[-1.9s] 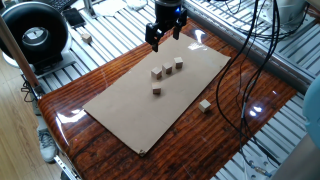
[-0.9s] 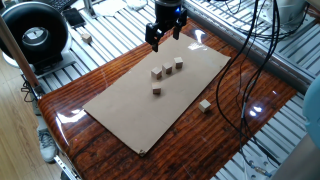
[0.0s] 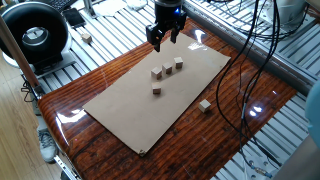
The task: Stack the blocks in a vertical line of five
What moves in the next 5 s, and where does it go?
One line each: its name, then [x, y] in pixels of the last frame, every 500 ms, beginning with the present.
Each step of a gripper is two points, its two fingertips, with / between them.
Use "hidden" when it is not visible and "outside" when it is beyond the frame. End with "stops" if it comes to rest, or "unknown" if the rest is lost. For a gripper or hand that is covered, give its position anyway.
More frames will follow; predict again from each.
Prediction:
gripper: [165, 47]/[165, 47] [164, 52]/[165, 52] [172, 57]/[174, 56] [160, 60]/[165, 57] [153, 69]/[159, 63] [150, 66]/[156, 58] [150, 65]/[156, 57] [153, 76]/[159, 68] [157, 85]/[161, 74] [157, 85]/[158, 71] [152, 90]/[153, 77]

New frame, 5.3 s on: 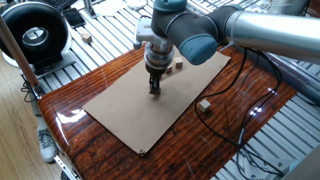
small wooden cube: [156, 89] [159, 84] [162, 80] [162, 80] [162, 80] [159, 71] [158, 67] stops
gripper: [152, 92]/[152, 79] [156, 89]/[156, 88] [160, 80]/[160, 79] [156, 66]/[156, 66] [153, 64]/[154, 64] [156, 66]/[156, 66] [155, 67]/[156, 67] stops

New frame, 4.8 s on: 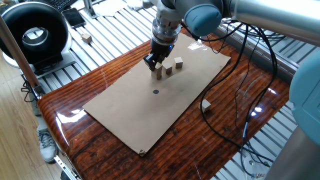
gripper: [155, 68]/[155, 67] [155, 67]/[156, 67] [155, 68]/[156, 67] [154, 69]/[156, 67] [153, 69]/[157, 67] [152, 70]/[159, 65] [150, 70]/[159, 63] [149, 70]/[160, 62] [147, 71]/[161, 60] stops

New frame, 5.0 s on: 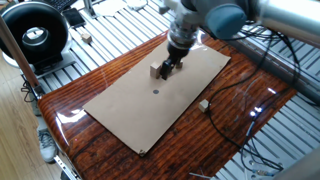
small wooden cube: [205, 106] [205, 106] [205, 106] [205, 106] [205, 107] [205, 107] [205, 107] [181, 80] [175, 78] [172, 71] [170, 68]
gripper: [163, 77]/[175, 64] [175, 87]/[187, 73] [179, 87]/[188, 75] [188, 97]/[199, 84] [197, 107]/[206, 96] [201, 109]/[205, 105] [201, 106]/[203, 104] [192, 95]/[194, 93] [181, 85]/[183, 83] [178, 81]/[180, 79] [173, 79]/[175, 76]

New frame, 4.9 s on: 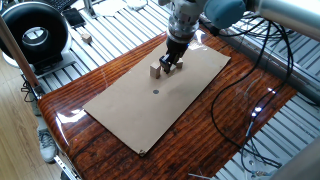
small wooden cube: [170, 69] [168, 66] [166, 65] [164, 63] [164, 63] [163, 62] [163, 62] [160, 61] [159, 61] [156, 61] [155, 61]
gripper: [168, 71]/[171, 68] [165, 69]/[168, 66] [163, 68]/[166, 65] [162, 66]/[164, 64] [160, 64]/[163, 62] [158, 64]/[161, 62] [156, 63]/[159, 61] [155, 63]/[157, 60] stops

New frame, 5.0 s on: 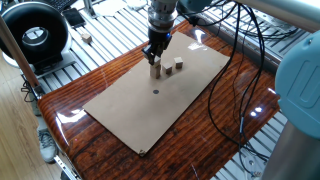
gripper: [153, 63]/[155, 61] [153, 63]/[155, 61] [153, 63]/[156, 62] [154, 63]/[156, 62] [154, 64]/[157, 62] [154, 64]/[157, 62] [153, 64]/[158, 61] [151, 65]/[159, 59] [149, 65]/[159, 58] [148, 65]/[159, 57] [147, 65]/[160, 55]

